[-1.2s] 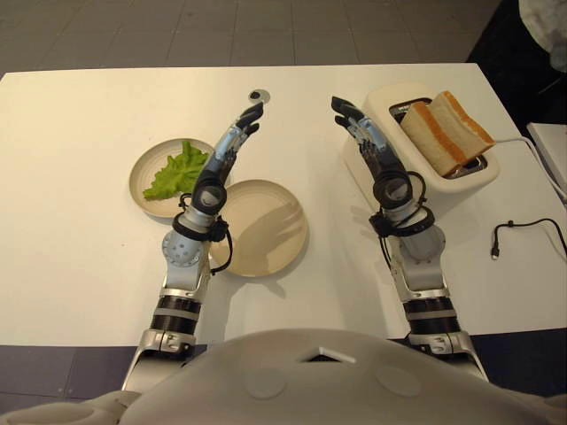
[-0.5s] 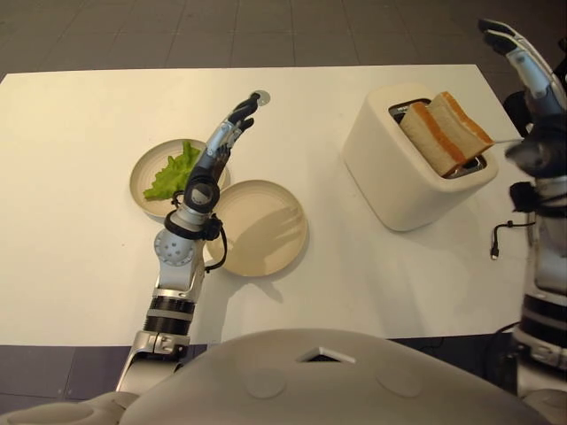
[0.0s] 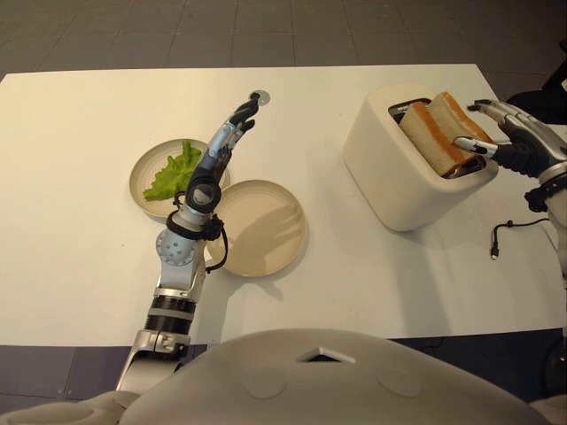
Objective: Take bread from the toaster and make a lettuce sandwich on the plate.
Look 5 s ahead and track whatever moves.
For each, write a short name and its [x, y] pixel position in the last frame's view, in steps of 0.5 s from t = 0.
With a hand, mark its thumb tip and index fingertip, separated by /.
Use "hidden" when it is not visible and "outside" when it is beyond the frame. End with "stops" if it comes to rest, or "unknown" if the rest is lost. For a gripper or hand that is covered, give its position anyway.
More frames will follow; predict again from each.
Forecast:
white bread slice: [455, 134] [478, 83] [365, 131] [278, 189] [279, 226] [275, 237] [275, 240] [276, 246] stops
white bread slice: [431, 144] [442, 145] stops
green lettuce leaf: [179, 173] [179, 173] [181, 173] [190, 170] [207, 164] [249, 197] [249, 196] [254, 205] [280, 226] [289, 240] [289, 240]
round beige plate: [257, 228] [257, 228] [256, 228] [261, 231] [274, 239] [276, 241] [276, 243] [277, 251] stops
left robot hand: [201, 194]/[258, 96] [220, 181]/[247, 102] [206, 188]/[205, 136] [196, 190]/[183, 152] [203, 178]/[203, 132] [225, 177]/[228, 131] [251, 212]/[254, 168] [259, 216]/[274, 171] [277, 238]/[304, 186] [267, 267]/[302, 205] [241, 238]/[282, 163]
right robot hand: [455, 142]/[470, 107] [498, 87]/[520, 54] [388, 130]/[401, 102] [297, 184]/[302, 159] [295, 217]/[295, 191] [320, 204]/[305, 160] [339, 179]/[325, 130] [337, 181]/[323, 132] [337, 182]/[323, 134] [355, 185]/[332, 122] [408, 174]/[392, 105]

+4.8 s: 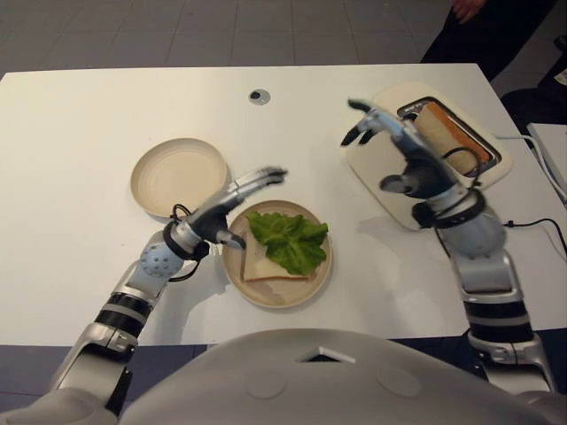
white bread slice: [276, 250] [276, 250] [276, 250] [276, 250] [282, 242] [288, 234] [293, 227] [287, 212] [288, 190] [286, 143] [286, 143]
white bread slice: [445, 145] [445, 145] [478, 95] [319, 202] [309, 205] [299, 207] [289, 210] [281, 196] [283, 181] [282, 132] [282, 132]
green lettuce leaf: [289, 240] [289, 240] [289, 240] [289, 240] [294, 232] [298, 223] [303, 215] [297, 201] [298, 181] [295, 132] [295, 132]
round beige plate: [277, 253] [277, 253] [277, 253] [277, 253] [282, 246] [287, 238] [291, 231] [288, 215] [289, 191] [288, 143] [288, 143]
left robot hand: [244, 246]/[286, 172] [237, 227]/[276, 149] [238, 226]/[276, 151] [144, 203]/[230, 112] [191, 227]/[262, 151] [238, 251]/[294, 190] [285, 274]/[326, 229] [247, 263]/[309, 207] [273, 260]/[283, 247] [263, 182]/[279, 142] [185, 175]/[253, 82]
right robot hand: [382, 185]/[349, 102] [447, 158]/[457, 109] [490, 96]/[509, 66] [335, 187]/[335, 160] [339, 172]/[336, 134] [344, 157]/[337, 107] [348, 142]/[338, 81] [329, 212]/[309, 185] [307, 260]/[297, 246] [302, 174]/[307, 138] [415, 176]/[355, 81]

